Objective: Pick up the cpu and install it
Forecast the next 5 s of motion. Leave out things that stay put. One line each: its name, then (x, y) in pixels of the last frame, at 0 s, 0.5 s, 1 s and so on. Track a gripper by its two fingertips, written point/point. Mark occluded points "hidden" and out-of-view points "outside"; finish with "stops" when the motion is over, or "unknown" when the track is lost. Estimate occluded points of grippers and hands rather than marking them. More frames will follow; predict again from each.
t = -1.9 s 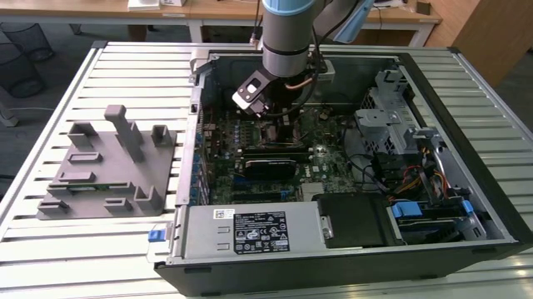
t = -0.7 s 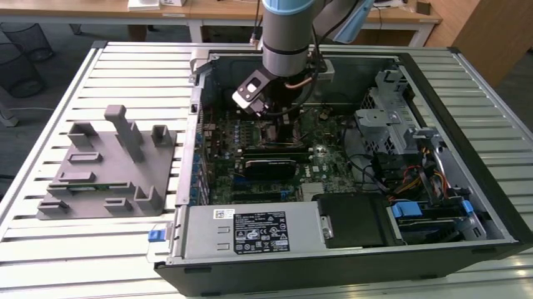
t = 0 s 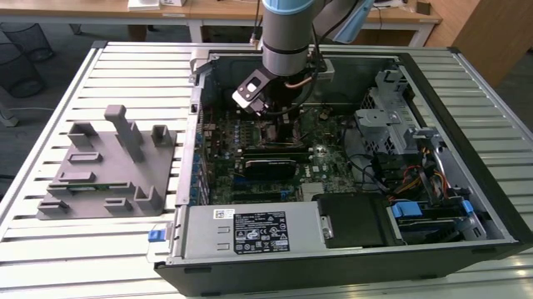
gripper: (281, 150)/(277, 133) (281, 149)/(277, 131) (281, 147)/(278, 129) (281, 144)/(278, 131) (280, 141)/(279, 134) (280, 137)/(279, 136) (280, 136)/(280, 136) (280, 135)/(280, 135) (280, 134)/(280, 133) stops

